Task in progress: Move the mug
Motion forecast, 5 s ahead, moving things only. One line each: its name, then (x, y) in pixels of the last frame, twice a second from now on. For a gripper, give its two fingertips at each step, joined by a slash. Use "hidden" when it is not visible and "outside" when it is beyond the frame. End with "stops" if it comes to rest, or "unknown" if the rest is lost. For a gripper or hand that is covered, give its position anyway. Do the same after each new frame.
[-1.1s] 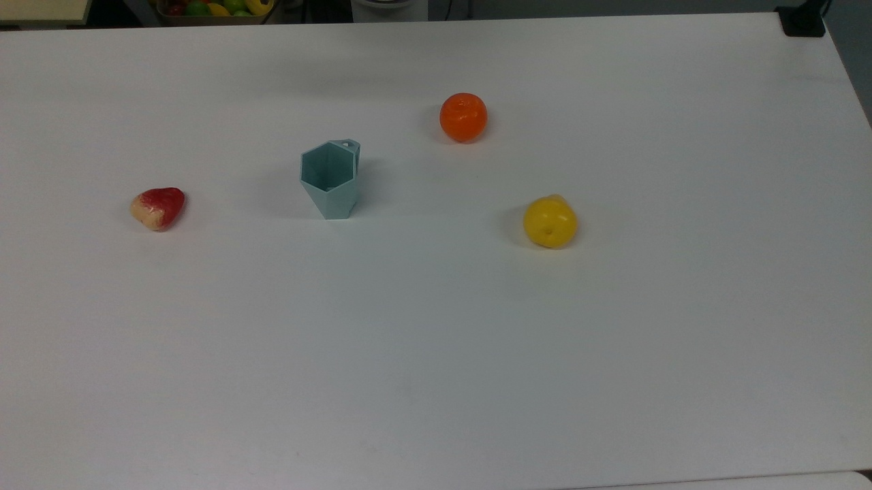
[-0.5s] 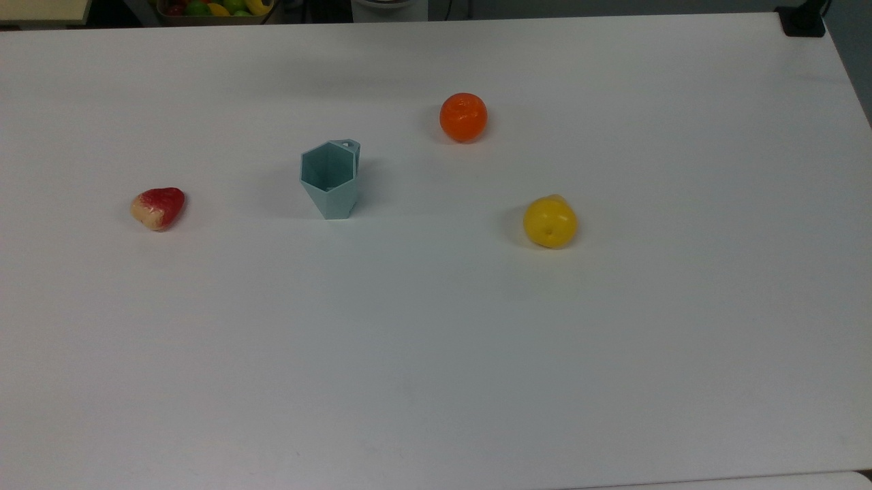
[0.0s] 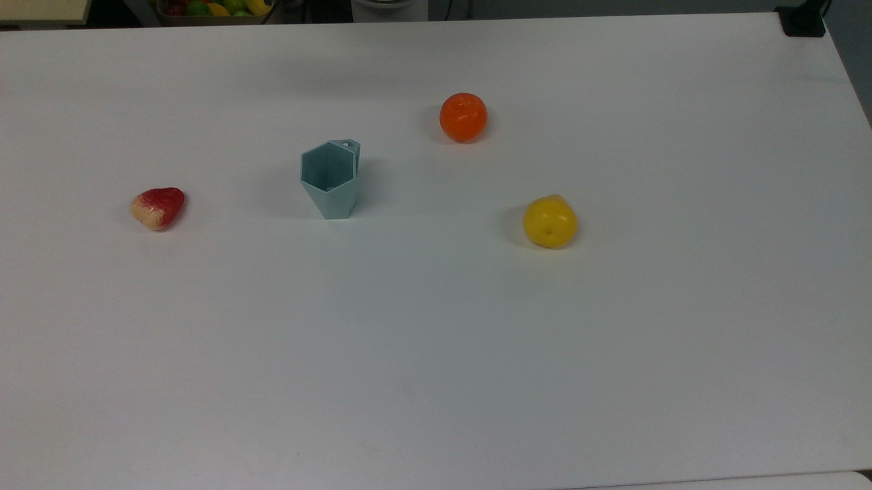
light blue hexagonal mug: (331, 178) (331, 178) (331, 178) (331, 178) (331, 178) (330, 179) (327, 180) (327, 180) (325, 183) (323, 182) (305, 157)
gripper: outside/(267, 2) outside/(292, 7) (279, 33)/(336, 50) (295, 58)/(347, 77) (320, 101)/(369, 123) (326, 140)/(372, 165) (332, 155)/(358, 169) (333, 156)/(358, 170) (341, 161)/(355, 168) (341, 161)/(354, 167) (325, 135)/(338, 143)

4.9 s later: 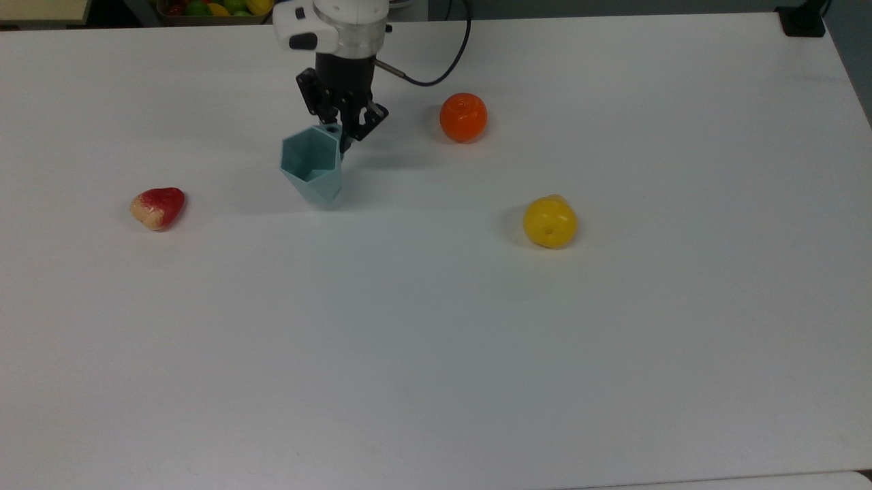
light blue hexagonal mug: (313, 165) (271, 127) (167, 99) (115, 93) (117, 116) (120, 125) stops
gripper: (331, 142)/(344, 149) (298, 107)/(310, 115) (193, 79)/(205, 88) (143, 72)/(154, 82) (146, 98)/(155, 107) (149, 106)/(159, 115) (147, 103)/(164, 120) (129, 81)/(162, 113) (149, 46)/(194, 81) outside (201, 11)/(267, 24)

